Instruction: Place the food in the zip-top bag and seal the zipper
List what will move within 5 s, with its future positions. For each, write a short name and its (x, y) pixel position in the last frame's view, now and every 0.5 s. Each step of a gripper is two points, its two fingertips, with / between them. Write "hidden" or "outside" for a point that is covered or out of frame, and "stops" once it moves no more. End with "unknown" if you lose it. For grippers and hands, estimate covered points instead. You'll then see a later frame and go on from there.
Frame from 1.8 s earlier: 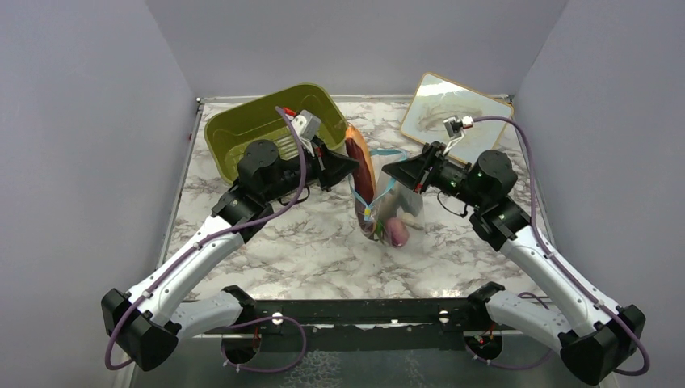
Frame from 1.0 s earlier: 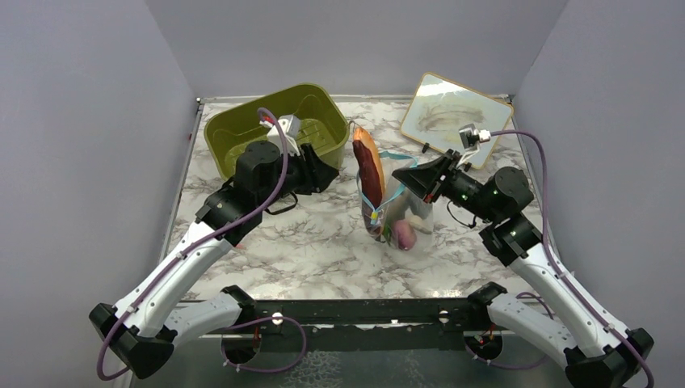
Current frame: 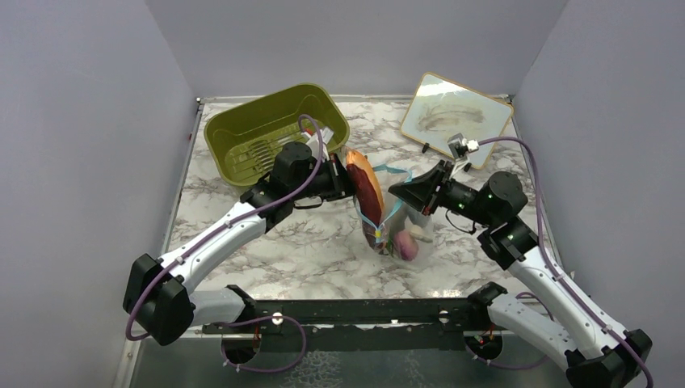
clear zip-top bag: (395, 213) (383, 206) (375, 200) (375, 200) (378, 196) (384, 190) (382, 199) (376, 210) (372, 214) (381, 214) (390, 210)
orange and dark red food slab: (368, 195) (375, 199) (379, 201) (380, 197) (387, 181) (389, 185) (386, 196) (382, 209) (380, 215) (388, 216) (398, 212)
green chili pepper: (389, 244) (372, 210) (362, 187) (362, 187) (364, 187) (376, 175) (380, 183) (379, 195) (377, 201) (387, 200) (398, 196)
purple onion: (406, 245) (370, 239) (347, 235) (348, 235) (357, 235) (366, 226) (357, 229) (344, 234) (337, 236) (353, 242) (368, 240)
robot's left gripper: (366, 188)/(366, 188) (365, 185)/(365, 185) (365, 184)/(365, 184) (365, 184)/(365, 184) (366, 181)/(367, 181) (375, 165)/(376, 165) (388, 171)/(388, 171) (389, 173)/(389, 173) (392, 186)/(393, 186) stops
robot's right gripper: (390, 186)/(391, 186) (401, 200)/(410, 201) (414, 190)/(424, 195) (402, 180)/(408, 183) (413, 147)/(414, 147) (408, 162)/(409, 162) (400, 174)/(401, 174) (399, 176)/(400, 176) (397, 198)/(398, 198) (394, 189)/(403, 190) (414, 195)/(425, 195)

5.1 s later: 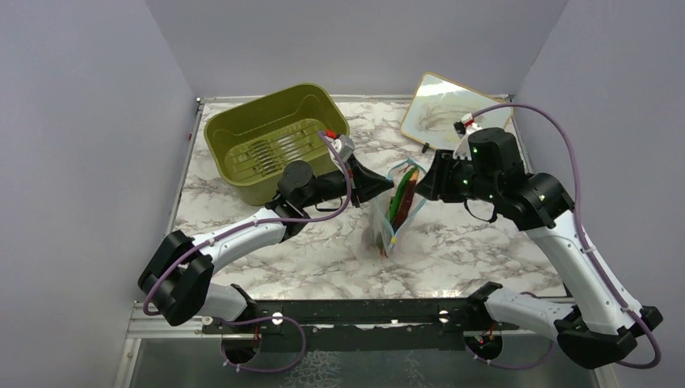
clear zip-top bag: (392, 210) (388, 215) (380, 232) (374, 238) (380, 232) (382, 230) (394, 210) (406, 196) (409, 201) (411, 201) (416, 206)
orange and dark red food slab: (399, 211) (397, 217) (392, 230) (387, 237) (390, 231) (392, 228) (402, 208) (413, 195) (417, 200) (420, 198) (423, 208)
green chili pepper: (399, 195) (397, 201) (394, 214) (389, 220) (395, 214) (397, 212) (396, 198) (400, 188) (407, 190) (409, 191) (416, 191)
purple onion: (369, 239) (364, 240) (354, 262) (344, 266) (348, 260) (351, 258) hidden hidden (398, 235) (401, 233) (404, 235)
robot's left gripper: (394, 182)/(394, 182) (395, 185)/(395, 185) (394, 194)/(394, 195) (396, 199)/(396, 199) (396, 198)/(396, 199) (396, 198)/(396, 198) (391, 181)/(391, 181) (388, 168)/(389, 169) (367, 152)/(381, 161) (314, 136)/(337, 141) (266, 159)/(282, 140)
robot's right gripper: (416, 188)/(427, 189) (409, 173)/(427, 173) (405, 192)/(408, 191) (399, 197)/(401, 197) (416, 182)/(430, 182) (418, 211)/(430, 212) (417, 186)/(418, 186) (423, 182)/(424, 183) (427, 183)/(428, 183) (432, 188)/(433, 188) (432, 193)/(433, 193)

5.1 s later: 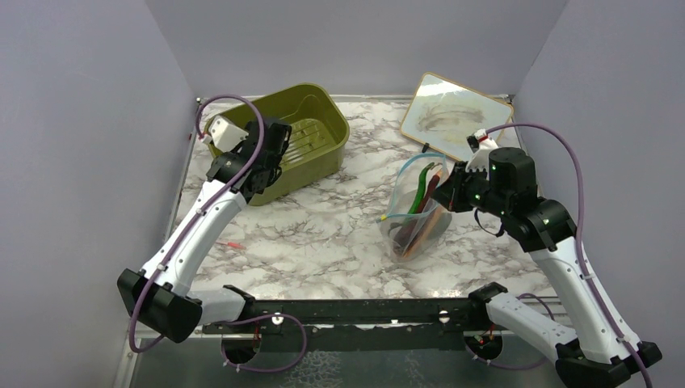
green plastic bin: (277, 143) (277, 143) (280, 140) (305, 153) (303, 156) (299, 164) (300, 152) (293, 145) (283, 143) (277, 146) (276, 146)
small round orange food: hidden hidden hidden (323, 207) (295, 211) (268, 215) (252, 187) (249, 182) (251, 189) (250, 186) (249, 182)
robot's left gripper: (263, 165)/(276, 144) (258, 185)/(264, 161) (265, 179)/(267, 171) (254, 175)/(255, 173) (238, 139)/(240, 139) (253, 122)/(255, 123) (258, 97)/(260, 98) (257, 87)/(259, 88) (246, 98)/(248, 98) (242, 101)/(247, 102) (228, 85)/(248, 88)

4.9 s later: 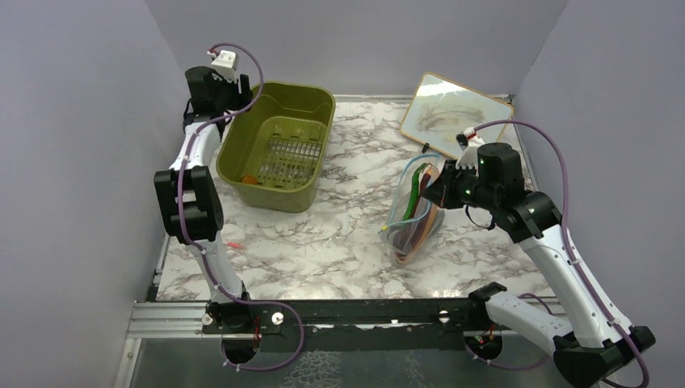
small round orange food: (249, 182) (249, 182) (249, 182) (249, 182) hidden (253, 168) (252, 169) hidden (250, 169) stops
robot's left gripper: (231, 89)/(250, 93) (237, 100)/(258, 102) (254, 151)/(280, 154) (245, 177)/(272, 183) (245, 190)/(267, 196) (263, 167)/(271, 169) (247, 162)/(270, 169) (238, 192)/(263, 199) (258, 178)/(265, 179) (235, 151)/(254, 152) (215, 177)/(235, 162)

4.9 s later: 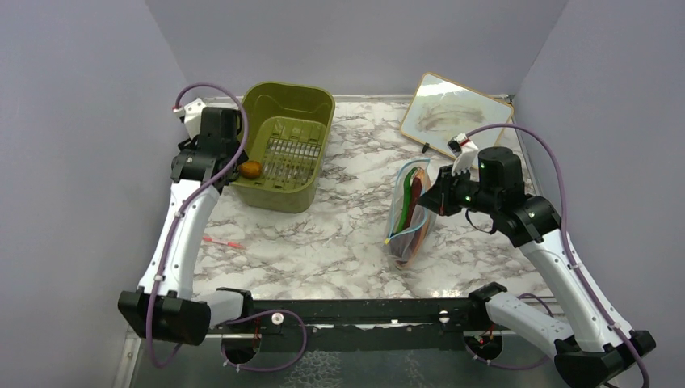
small round orange food: (250, 169) (252, 168) (255, 163) (260, 149) (264, 138) (264, 138) (264, 138) hidden hidden hidden hidden
robot's left gripper: (211, 167)/(232, 155) (232, 194)/(244, 179) (228, 178)/(230, 176) (211, 150)/(214, 149) (198, 114)/(218, 110) (227, 100)/(254, 94) (248, 134)/(274, 132) (248, 139)/(276, 139) (255, 138)/(271, 138) (256, 133)/(270, 133) (251, 99)/(268, 98)

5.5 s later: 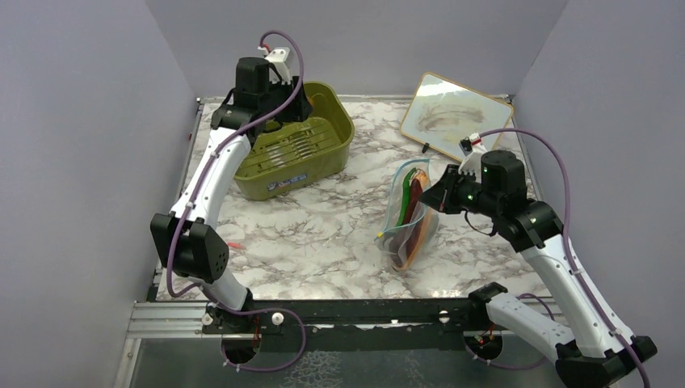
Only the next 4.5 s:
clear zip-top bag: (409, 214) (405, 214) (401, 213) (399, 213) (399, 213) (402, 199) (404, 197) (407, 197) (408, 199) (407, 202)
small round orange food: (307, 104) (348, 137) (387, 169) (386, 184) (385, 237) (382, 216) (382, 210) (384, 207) (385, 209) (384, 212)
orange and dark red food slab: (416, 219) (412, 219) (408, 219) (407, 219) (407, 219) (409, 203) (411, 201) (413, 202) (413, 205) (411, 209)
green chili pepper: (405, 199) (399, 199) (393, 198) (393, 198) (393, 197) (399, 181) (405, 178) (411, 178) (413, 181) (413, 184)
purple onion: (393, 242) (391, 241) (390, 239) (390, 239) hidden hidden hidden (394, 219) (395, 221) (392, 227)
robot's left gripper: (295, 107)/(310, 108) (342, 147)/(354, 150) (381, 169)/(390, 172) (384, 184)/(394, 184) (381, 184)/(396, 186) (366, 166)/(379, 182) (365, 203)/(372, 219) (371, 201)/(376, 217) (361, 200)/(370, 219) (373, 206)/(375, 211)
robot's right gripper: (419, 197)/(420, 197) (409, 194)/(410, 194) (406, 191)/(407, 191) (406, 191)/(407, 191) (407, 190)/(407, 190) (416, 183)/(416, 184) (422, 182)/(422, 182) stops

